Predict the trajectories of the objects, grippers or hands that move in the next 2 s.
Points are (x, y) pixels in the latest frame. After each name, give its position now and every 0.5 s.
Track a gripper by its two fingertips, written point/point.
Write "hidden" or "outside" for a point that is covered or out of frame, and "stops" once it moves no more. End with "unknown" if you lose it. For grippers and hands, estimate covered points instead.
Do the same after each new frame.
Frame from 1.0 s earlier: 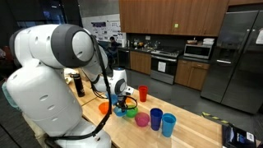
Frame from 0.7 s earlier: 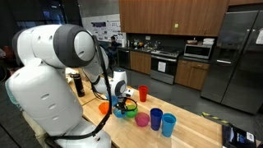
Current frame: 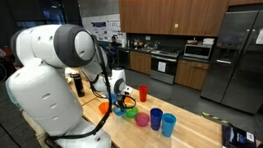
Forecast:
gripper: (122, 112)/(122, 111) (121, 113)/(121, 113) (119, 114)/(119, 114) (117, 114)/(116, 112) (117, 111)/(113, 105)

